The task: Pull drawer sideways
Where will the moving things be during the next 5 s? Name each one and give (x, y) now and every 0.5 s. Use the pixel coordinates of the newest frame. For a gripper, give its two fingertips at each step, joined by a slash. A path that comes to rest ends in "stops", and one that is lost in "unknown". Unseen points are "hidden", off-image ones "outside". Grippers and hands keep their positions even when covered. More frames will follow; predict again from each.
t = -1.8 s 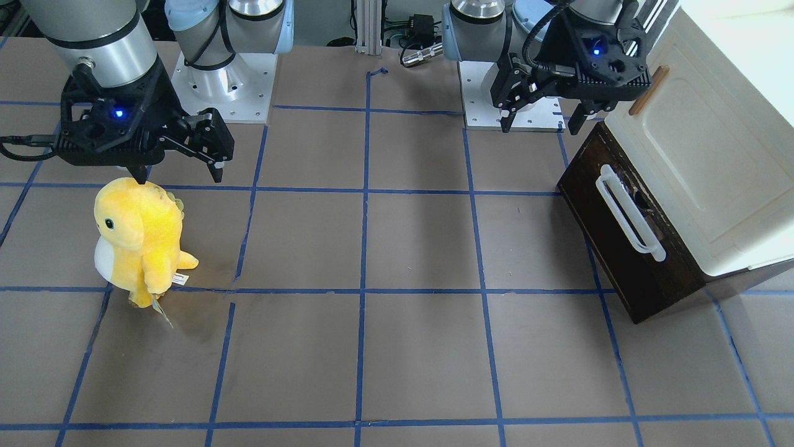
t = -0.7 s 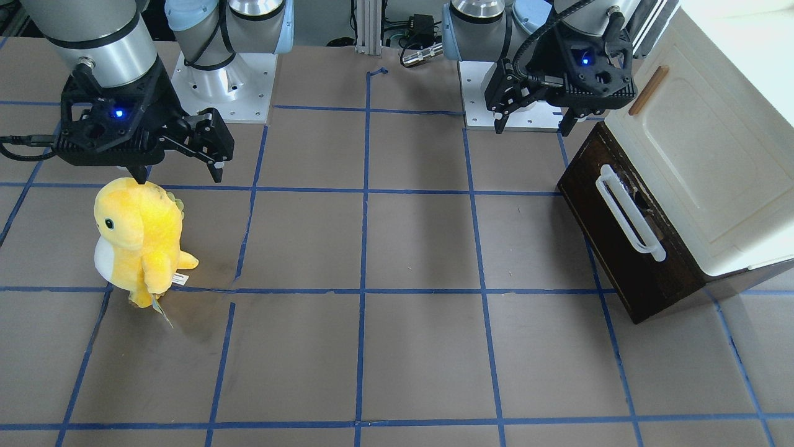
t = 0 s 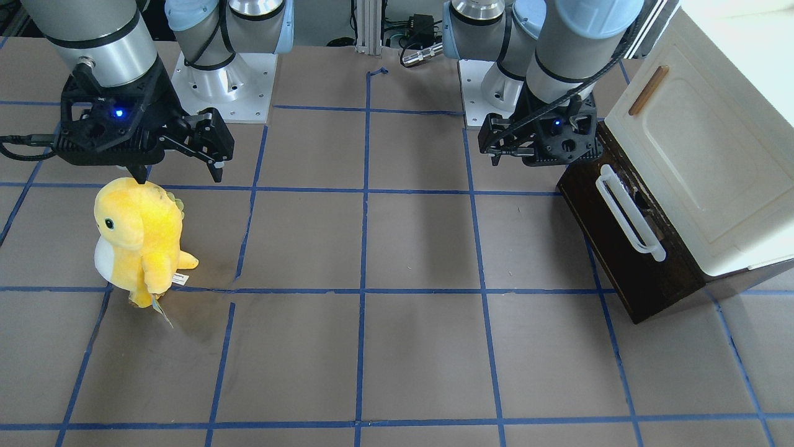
right gripper: (495, 165)/(558, 165) (521, 180)/(564, 162) (547, 195)/(570, 160) (573, 199)/(586, 169) (598, 199)/(604, 183) (617, 201)/(619, 190) (626, 203)/(626, 195) (623, 205)/(622, 199) stops

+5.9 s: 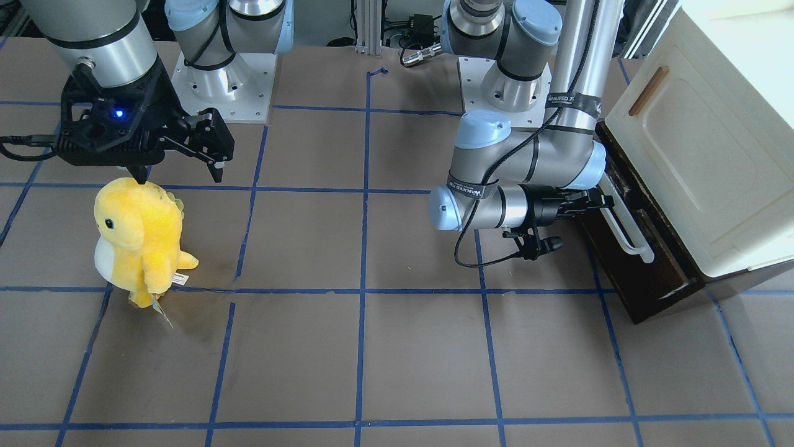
dark wooden drawer with white handle: (653, 216) (647, 217) (643, 218) (640, 218) (637, 219) (633, 220) stops
right gripper: (613, 206)/(610, 200) (606, 207)/(603, 201) (601, 208)/(598, 202) (597, 208)/(594, 202) (592, 209)/(589, 203) (586, 210)/(583, 204) stops

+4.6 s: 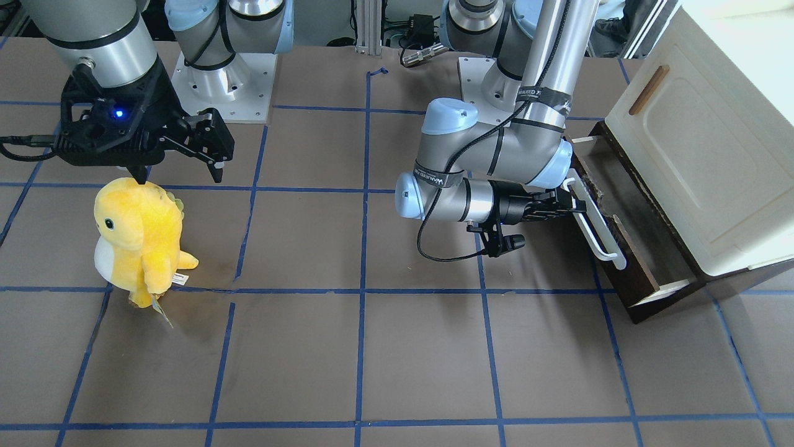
dark wooden drawer with white handle: (631, 220) (630, 220) (628, 221) (626, 221) (624, 221) (622, 222) (619, 222) stops
right gripper: (586, 210)/(583, 204) (582, 211)/(580, 205) (579, 212)/(577, 206) (577, 212)/(574, 206) (573, 213)/(571, 206) (570, 213)/(568, 207) (567, 213)/(565, 207) (564, 212)/(564, 203) (559, 210)/(565, 195) (546, 191)/(564, 177) (528, 161)/(563, 154)

